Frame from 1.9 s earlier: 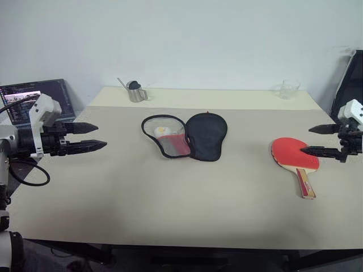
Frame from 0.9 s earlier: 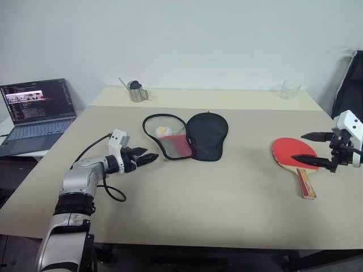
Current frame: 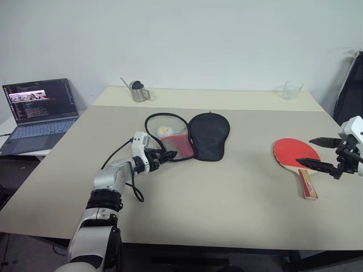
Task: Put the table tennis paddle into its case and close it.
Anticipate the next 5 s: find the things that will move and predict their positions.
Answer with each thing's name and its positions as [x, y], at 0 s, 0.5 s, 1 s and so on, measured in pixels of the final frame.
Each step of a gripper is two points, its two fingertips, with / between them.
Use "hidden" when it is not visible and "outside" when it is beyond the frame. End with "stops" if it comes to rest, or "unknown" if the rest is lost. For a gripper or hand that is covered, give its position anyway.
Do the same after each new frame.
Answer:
red table tennis paddle: [298, 162] [298, 162] [301, 163] [299, 162] [298, 161] [294, 160] [297, 161] [295, 161] [290, 153] [284, 140] [277, 128]
red and black paddle case: [190, 136] [192, 134] [200, 134] [207, 138] [204, 141] [198, 144] [200, 144] [198, 144] [196, 144] [193, 144] [190, 143]
left gripper: [167, 151]/[178, 152] [167, 152]/[171, 152] [181, 154]/[187, 154] [193, 159]/[199, 159] [188, 160]/[194, 161] [178, 163]/[185, 167] [155, 154]/[162, 166] [159, 149]/[163, 164] [162, 148]/[165, 163] [161, 146]/[165, 161] [159, 144]/[164, 159]
right gripper: [309, 141]/[296, 160] [308, 139]/[294, 158] [305, 139]/[291, 158] [305, 141]/[292, 159] [303, 141]/[290, 160] [302, 143]/[289, 161] [315, 149]/[295, 157] [311, 166]/[298, 168] [299, 164]/[290, 165] [290, 152]/[283, 154] [280, 140]/[276, 142]

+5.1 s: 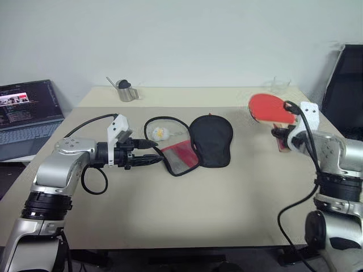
red table tennis paddle: [273, 116] [211, 111] [209, 122] [210, 133] [209, 134] [207, 134] [209, 133] [213, 130] stops
left gripper: [159, 144]/[163, 158] [156, 148]/[161, 163] [151, 151]/[159, 164] [153, 150]/[160, 164] [154, 151]/[161, 164] [154, 151]/[161, 164] [150, 150]/[158, 163] [138, 148]/[148, 155] [145, 147]/[155, 155] [148, 153]/[157, 162] [150, 152]/[158, 163]
right gripper: [275, 130]/[271, 131] [216, 122]/[212, 124] [209, 133]/[205, 135] [208, 143]/[204, 144] [207, 144]/[203, 145] [205, 144]/[199, 147] [216, 138]/[200, 143] [239, 123]/[223, 124] [231, 133]/[217, 134] [220, 142]/[208, 146] [217, 141]/[208, 145]

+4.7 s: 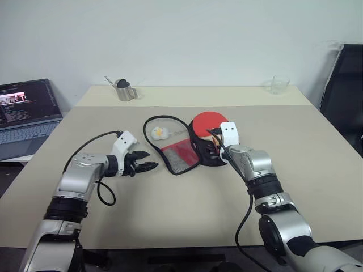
red table tennis paddle: [212, 130] [210, 129] [208, 128] [210, 134] [206, 135] [204, 134] [205, 134] [207, 134] stops
red and black paddle case: [191, 142] [190, 143] [189, 143] [190, 143] [186, 142] [185, 142] [186, 142] [188, 142] [192, 139] [199, 136] [210, 134]
left gripper: [150, 154]/[159, 164] [149, 150]/[157, 161] [149, 147]/[156, 159] [151, 149]/[159, 160] [156, 150]/[162, 163] [158, 153]/[165, 166] [159, 152]/[166, 164] [158, 151]/[167, 161] [167, 146]/[176, 155] [181, 134]/[191, 144] [202, 117]/[214, 126]
right gripper: [217, 143]/[206, 148] [217, 140]/[209, 143] [217, 136]/[212, 138] [219, 144]/[215, 147] [215, 145]/[210, 148] [215, 145]/[204, 149] [225, 142]/[211, 146] [238, 139]/[220, 142] [242, 137]/[224, 140] [251, 134]/[233, 136] [265, 128]/[246, 130]

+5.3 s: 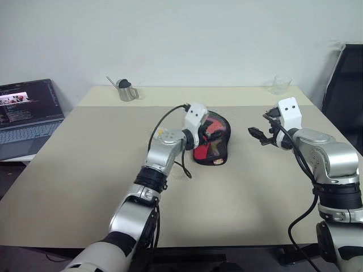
red and black paddle case: [211, 138] [209, 137] [211, 137] [210, 137] [208, 137] [208, 137] [208, 137] [208, 137] [208, 138] [204, 138] [203, 138]
left gripper: [213, 122]/[224, 133] [186, 130]/[195, 141] [167, 137]/[175, 148] [170, 138]/[178, 149] [172, 139]/[180, 151] [173, 140]/[181, 151] [174, 140]/[182, 152] [174, 141]/[182, 152] [175, 141]/[183, 152] [175, 143]/[183, 154] [176, 144]/[184, 156]
right gripper: [267, 128]/[248, 129] [247, 134]/[231, 135] [227, 142]/[217, 144] [224, 143]/[214, 147] [221, 143]/[212, 151] [222, 145]/[216, 150] [220, 144]/[217, 149] [218, 145]/[216, 151] [216, 148]/[215, 155] [209, 147]/[208, 154] [212, 146]/[209, 153]

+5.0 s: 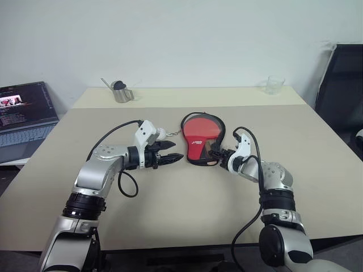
red table tennis paddle: [202, 135] [202, 135] [207, 140] [210, 156] [214, 165] [215, 174] [216, 186] [215, 187] [216, 187] stops
red and black paddle case: [203, 138] [203, 137] [208, 142] [211, 157] [214, 168] [215, 178] [216, 191] [215, 192] [217, 193] [220, 192] [220, 193]
white and yellow keychain charm: [158, 134] [159, 134] [162, 133] [169, 134] [175, 138] [178, 144] [181, 151] [181, 151] [182, 151] stops
left gripper: [176, 144]/[184, 156] [177, 145]/[185, 157] [178, 146]/[185, 158] [181, 147]/[188, 160] [186, 148]/[192, 161] [189, 148]/[195, 161] stops
right gripper: [212, 146]/[209, 153] [213, 147]/[211, 151] [218, 152]/[216, 156] [223, 171]/[223, 176] [226, 184]/[226, 190] [228, 194]/[228, 200] [231, 206]/[231, 212] [229, 210]/[229, 217] [240, 213]/[234, 222] [250, 208]/[244, 226] [233, 205]/[236, 240]

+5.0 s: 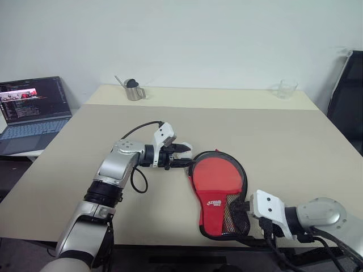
red table tennis paddle: [219, 187] [217, 182] [216, 176] [216, 176] [217, 177] [217, 177] [215, 177] [215, 177] [215, 178] stops
red and black paddle case: [220, 193] [218, 188] [217, 182] [217, 182] [217, 182] [217, 182] [215, 183] stops
white and yellow keychain charm: [184, 151] [183, 151] [184, 151] [184, 151] [184, 150] [186, 151] [184, 150] [185, 147] [185, 142] [193, 138] hidden
left gripper: [191, 149]/[196, 163] [189, 151]/[195, 164] [190, 150]/[195, 164] [184, 140]/[192, 151] [172, 141]/[182, 148] [176, 146]/[186, 152] [182, 151]/[190, 159] [186, 152]/[188, 162] [188, 146]/[190, 158] [197, 141]/[200, 156] [202, 140]/[205, 153]
right gripper: [233, 205]/[236, 240] [226, 202]/[225, 231] [226, 203]/[227, 233] [228, 166]/[221, 187] [218, 153]/[204, 166] [211, 159]/[199, 169] [209, 161]/[197, 170] [209, 162]/[197, 171] [207, 164]/[194, 173] [206, 165]/[193, 176] [204, 167]/[191, 178]

